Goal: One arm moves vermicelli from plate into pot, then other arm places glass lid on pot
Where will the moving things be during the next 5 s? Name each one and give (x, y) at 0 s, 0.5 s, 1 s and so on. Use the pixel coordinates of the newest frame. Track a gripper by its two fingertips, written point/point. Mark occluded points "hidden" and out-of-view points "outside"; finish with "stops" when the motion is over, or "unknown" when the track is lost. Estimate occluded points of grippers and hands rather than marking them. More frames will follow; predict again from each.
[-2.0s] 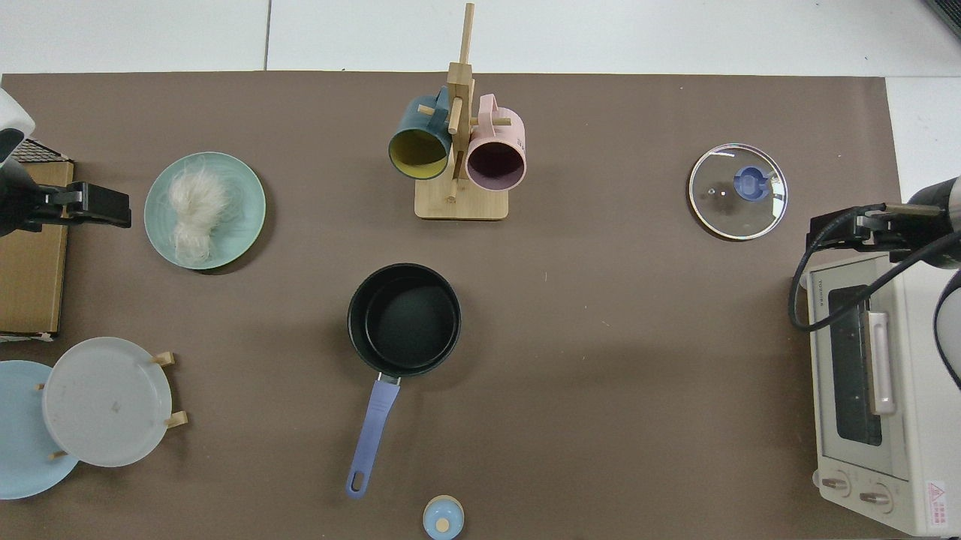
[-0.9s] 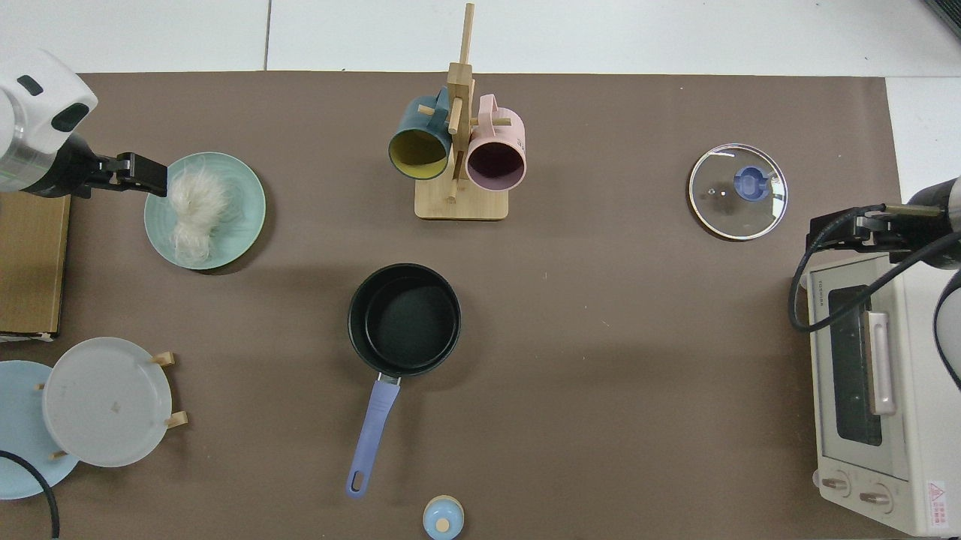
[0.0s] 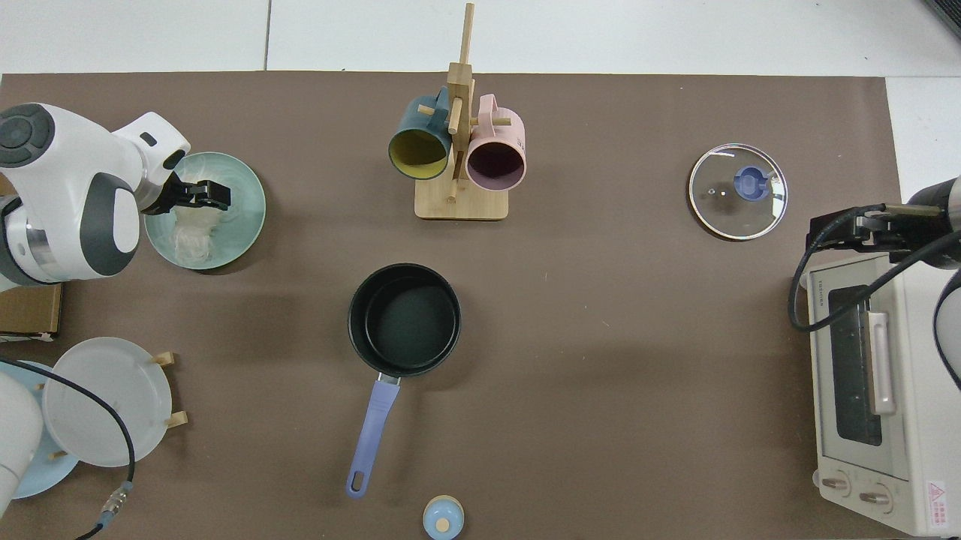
white vermicelli bundle: (197, 212) (197, 212) (190, 207) (208, 219) (258, 255) hidden (401, 318) stops
robot's left gripper: (224, 205)/(169, 208) (226, 219)/(187, 222) (214, 217)/(193, 218) (196, 212)/(171, 213) (347, 291)/(319, 292) (420, 333)/(396, 334) (427, 325)/(405, 326) (419, 309)/(386, 311) (340, 262)/(273, 262) (203, 238)/(124, 238) (169, 242)/(86, 245)
robot's right gripper: (895, 256)/(816, 246) (895, 256)/(816, 246) (895, 256)/(816, 246) (895, 256)/(816, 246) (896, 256)/(817, 246) (897, 256)/(818, 245) (897, 256)/(818, 245) (900, 256)/(821, 245) (879, 204)/(802, 197) (834, 156)/(768, 155) (795, 159)/(737, 159)

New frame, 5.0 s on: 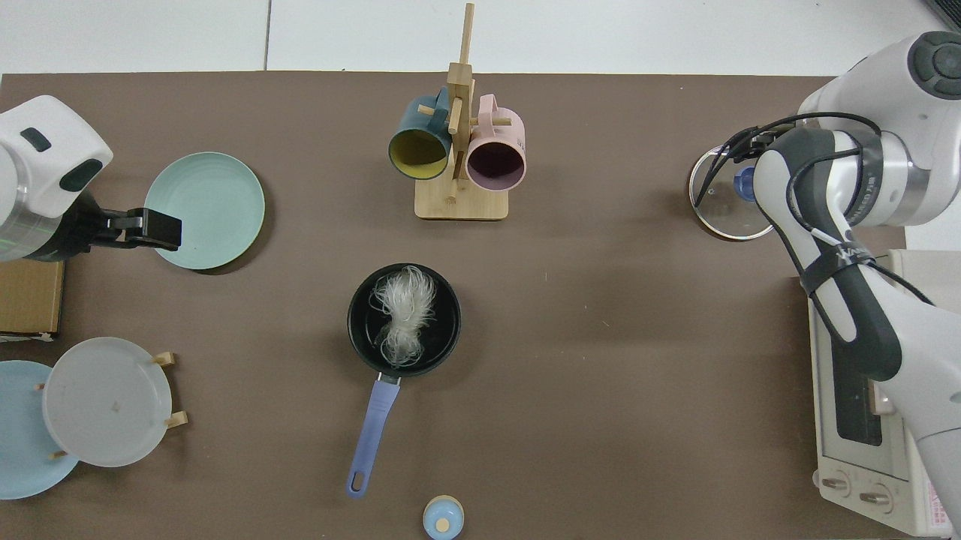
glass lid with blue knob: (737, 192) (737, 192) (737, 192) (740, 191) (739, 190) (748, 202) (705, 245) (605, 280) (536, 297) hidden (429, 312)
robot's left gripper: (171, 242)/(88, 244) (176, 245)/(94, 245) (174, 248)/(92, 244) (167, 250)/(85, 242) (140, 244)/(58, 236) (162, 243)/(81, 233) (179, 243)/(99, 231) (178, 243)/(97, 232) (177, 243)/(96, 232) stops
robot's right gripper: (799, 158)/(741, 158) (782, 184)/(728, 184) (786, 186)/(731, 186) (772, 187)/(738, 188) (766, 180)/(731, 181) (786, 186)/(744, 188) (750, 244)/(700, 241) (639, 277)/(590, 276) (557, 294)/(511, 292) (484, 304)/(443, 300) (442, 323)/(402, 321)

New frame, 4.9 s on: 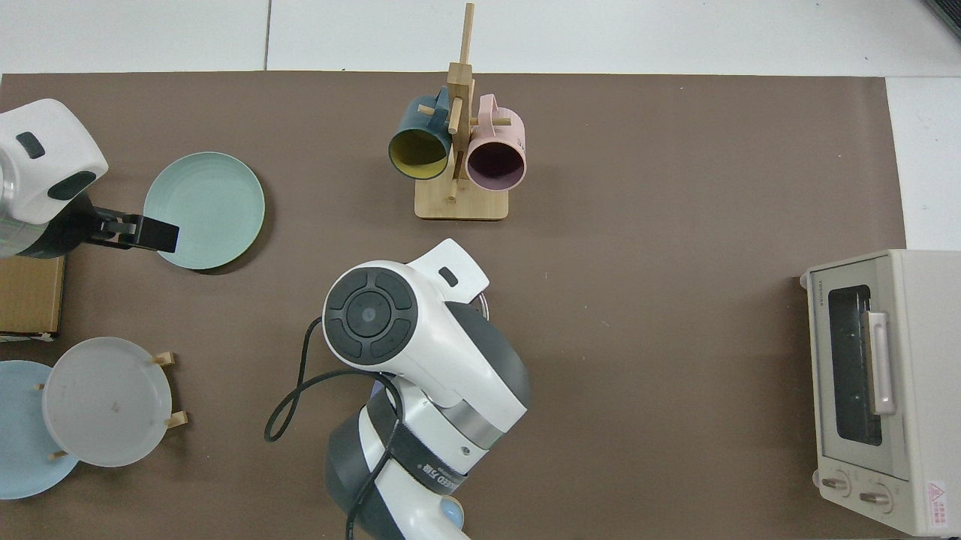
glass lid with blue knob: (432, 312) (416, 314) (406, 317) stops
robot's right gripper: (452, 318)/(413, 316) (432, 317)/(394, 317) (423, 312)/(385, 312) (421, 316)/(383, 316) (422, 317)/(384, 318) (444, 303)/(383, 302) (595, 243)/(519, 239) (751, 265)/(665, 257) (864, 271)/(782, 268) (886, 292)/(808, 285) (889, 277)/(812, 268)

